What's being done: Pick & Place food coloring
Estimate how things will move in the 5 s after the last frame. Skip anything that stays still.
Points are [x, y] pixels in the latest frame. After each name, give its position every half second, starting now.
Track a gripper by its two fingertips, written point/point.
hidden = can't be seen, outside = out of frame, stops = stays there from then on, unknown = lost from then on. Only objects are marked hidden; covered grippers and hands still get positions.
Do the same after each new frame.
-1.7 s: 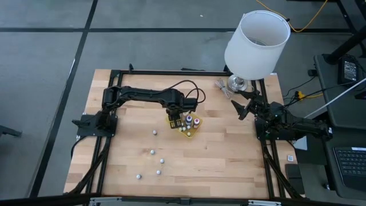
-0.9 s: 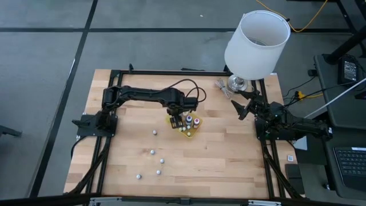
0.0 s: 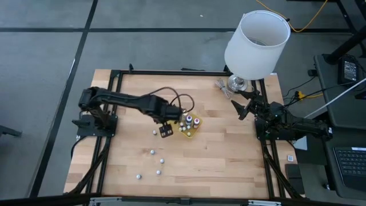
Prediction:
robot's left gripper: [164, 116]/[167, 126] [154, 127]/[158, 137] [154, 128]/[157, 137] [155, 128]/[158, 137] [156, 132]/[157, 135] [159, 131]/[159, 133] [172, 121]/[173, 123] [178, 119]/[179, 121] [180, 119]/[180, 121] [181, 120]/[182, 123] [180, 117]/[182, 122]

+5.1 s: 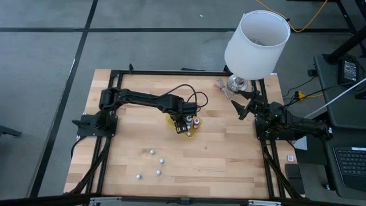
robot's left gripper: [180, 116]/[182, 122] [173, 134]/[173, 143] [165, 149]/[163, 160] [164, 152]/[162, 163] [165, 153]/[163, 163] [165, 156]/[164, 163] [165, 156]/[164, 159] [170, 140]/[170, 143] [175, 120]/[176, 122] stops

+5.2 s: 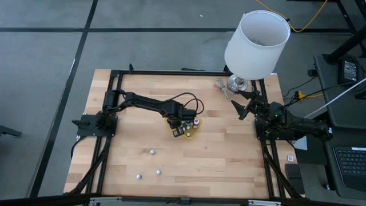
robot's left gripper: [175, 121]/[176, 124] [175, 122]/[176, 124] [176, 120]/[178, 125] [174, 120]/[176, 126] [162, 142]/[162, 149] [154, 147]/[154, 156] [153, 148]/[153, 157] [153, 150]/[153, 156] [153, 151]/[153, 153] [158, 144]/[158, 146] [168, 129]/[169, 132]

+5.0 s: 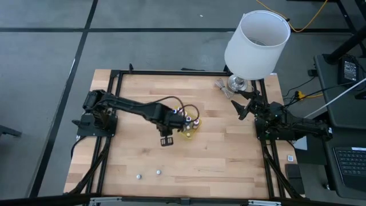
robot's left gripper: [168, 129]/[169, 132] [175, 121]/[175, 123] [175, 122]/[175, 124] [177, 126]/[177, 128] [176, 127]/[176, 129] [176, 122]/[177, 127] [175, 126]/[175, 135] [164, 147]/[163, 159] [158, 159]/[160, 171] [160, 168]/[163, 179] [158, 166]/[161, 177]

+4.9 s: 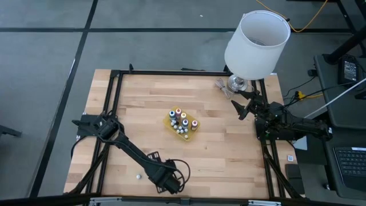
robot's left gripper: [158, 166]/[161, 177] [159, 169]/[161, 180] [159, 171]/[161, 177] [162, 170]/[162, 173] [164, 150]/[164, 152] [167, 123]/[168, 125] [171, 118]/[171, 120] [168, 120]/[168, 122] [170, 119]/[171, 121] [168, 122]/[169, 124] [167, 120]/[170, 124]

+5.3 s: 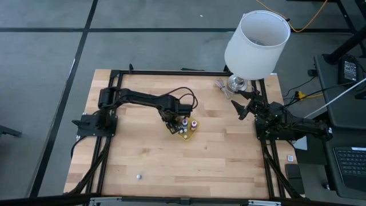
robot's left gripper: [167, 119]/[170, 124] [167, 119]/[170, 127] [150, 137]/[145, 148] [140, 158]/[132, 169] [137, 168]/[133, 180] [137, 170]/[137, 182] [140, 168]/[143, 179] [140, 172]/[144, 183] [140, 173]/[143, 184] [140, 175]/[142, 182] [140, 176]/[141, 180]

